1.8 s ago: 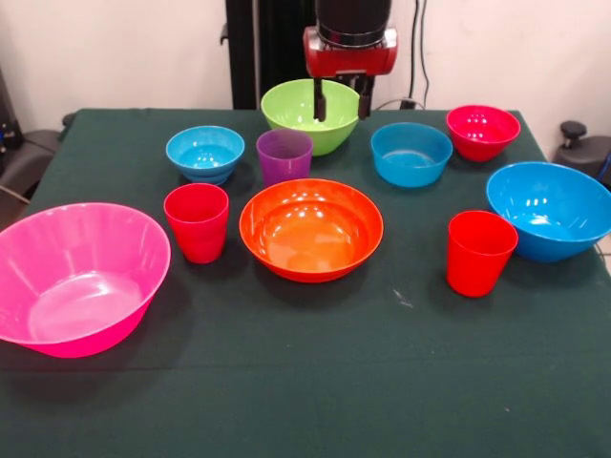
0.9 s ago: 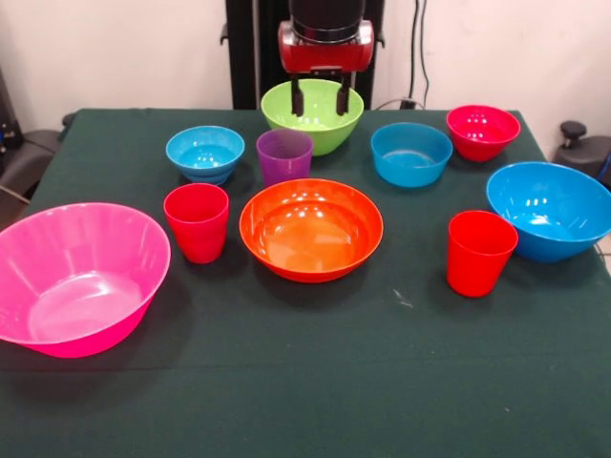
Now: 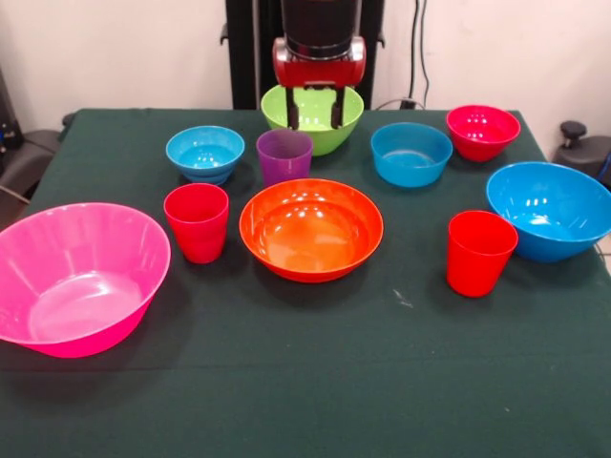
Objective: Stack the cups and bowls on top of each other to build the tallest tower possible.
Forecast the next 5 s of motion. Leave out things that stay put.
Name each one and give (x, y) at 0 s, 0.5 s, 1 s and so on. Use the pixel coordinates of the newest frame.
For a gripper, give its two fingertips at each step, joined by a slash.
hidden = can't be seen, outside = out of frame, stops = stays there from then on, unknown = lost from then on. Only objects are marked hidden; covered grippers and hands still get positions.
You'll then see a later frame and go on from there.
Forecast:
purple cup: (284, 160) (284, 160) (290, 160) (289, 160) (289, 161) (282, 162) (278, 161) (275, 160) stops
gripper: (335, 125)/(303, 126) (339, 153)/(308, 153) (343, 160)/(312, 160) (343, 160)/(312, 160) (337, 165)/(306, 165) (310, 170)/(280, 168) (303, 170)/(274, 167) (301, 169)/(273, 167) (301, 169)/(272, 167) (299, 170)/(270, 167) (296, 166)/(267, 162)

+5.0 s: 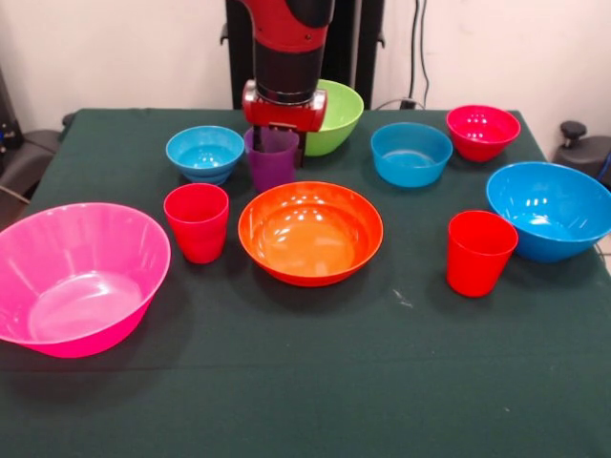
gripper: (296, 166)/(267, 162) (292, 164)/(262, 159) (293, 165)/(263, 160) (297, 159)/(267, 153) (306, 130)/(276, 124) (305, 119)/(275, 113) (285, 120)/(256, 111) (251, 121)/(224, 109) (233, 123)/(207, 109) (220, 140)/(193, 126) (207, 157)/(182, 142)

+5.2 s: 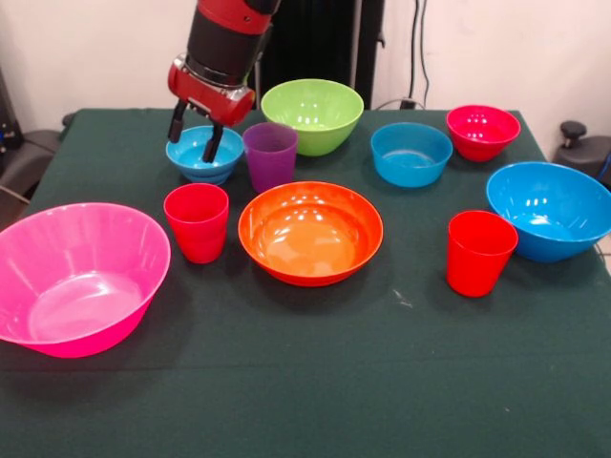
small light blue bowl: (205, 155) (205, 155) (205, 155) (205, 155) (205, 155) (205, 155) (205, 155) (205, 155) (205, 155) (185, 151) (177, 150)
gripper: (205, 159)/(181, 144) (207, 158)/(183, 143) (213, 150)/(190, 135) (208, 145)/(184, 129) (213, 149)/(190, 133) (223, 155)/(200, 140) (230, 160)/(208, 145) (232, 172)/(210, 157) (231, 182)/(210, 168) (219, 184)/(202, 173) (205, 175)/(204, 174)

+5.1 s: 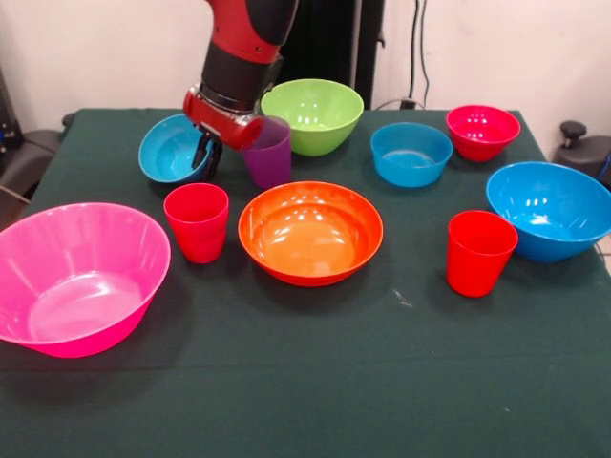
small light blue bowl: (177, 150) (179, 149) (202, 139) (208, 116) (203, 102) (198, 110) (197, 133) (190, 141) (185, 135) (192, 122) (202, 131)
gripper: (205, 175)/(204, 174) (207, 172)/(206, 172) (224, 159)/(224, 159) (232, 137)/(232, 137) (226, 120)/(226, 120) (222, 132)/(222, 132) (220, 160)/(220, 160) (205, 173)/(205, 173) (202, 162)/(202, 162) (209, 149)/(209, 149) (218, 161)/(218, 161)

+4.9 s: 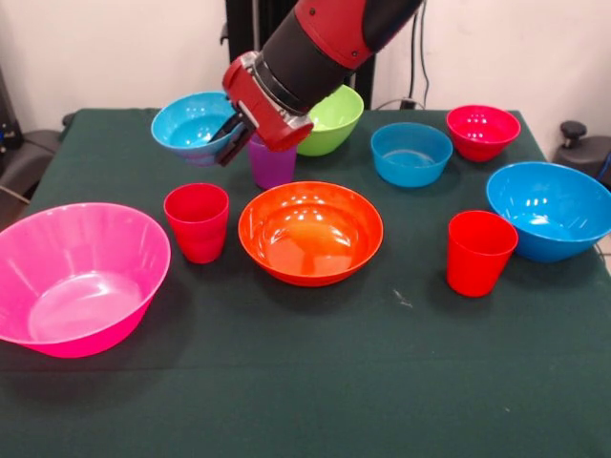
small light blue bowl: (199, 128) (216, 146) (236, 171) (249, 209) (250, 250) (261, 268) (269, 266) (288, 239) (289, 206) (276, 203) (274, 228)
wide orange bowl: (310, 233) (310, 233) (310, 233) (305, 230) (290, 222) (284, 229) (284, 229) (297, 224) stops
crimson ridged cup: (198, 222) (198, 222) (198, 222) (195, 223) (189, 224) stops
gripper: (215, 156)/(215, 156) (232, 172)/(232, 172) (251, 199)/(251, 199) (269, 242)/(269, 242) (273, 283)/(273, 283) (278, 301)/(278, 301) (285, 299)/(285, 299) (300, 268)/(300, 268) (304, 231)/(304, 231) (287, 228)/(287, 228) (288, 257)/(288, 257)

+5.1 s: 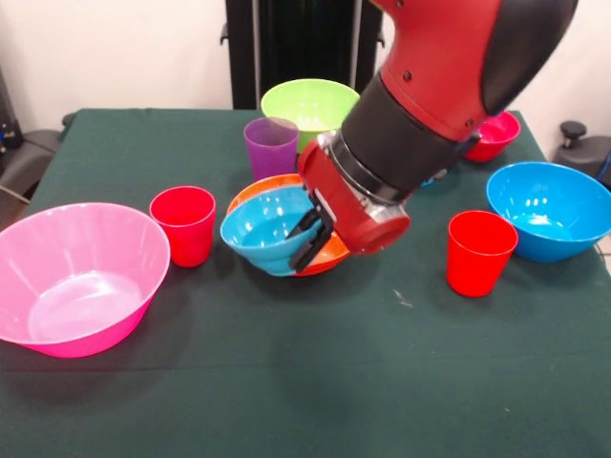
small light blue bowl: (274, 230) (275, 264) (272, 291) (275, 302) (276, 306) (279, 315) (295, 343) stops
gripper: (289, 258)/(289, 258) (294, 294)/(294, 294) (285, 325)/(285, 325) (289, 339)/(289, 339) (290, 341)/(290, 341) (290, 340)/(290, 340) (304, 362)/(283, 325) (307, 363)/(285, 326) (350, 376)/(327, 342) (282, 337)/(257, 309) (237, 243)/(207, 223)

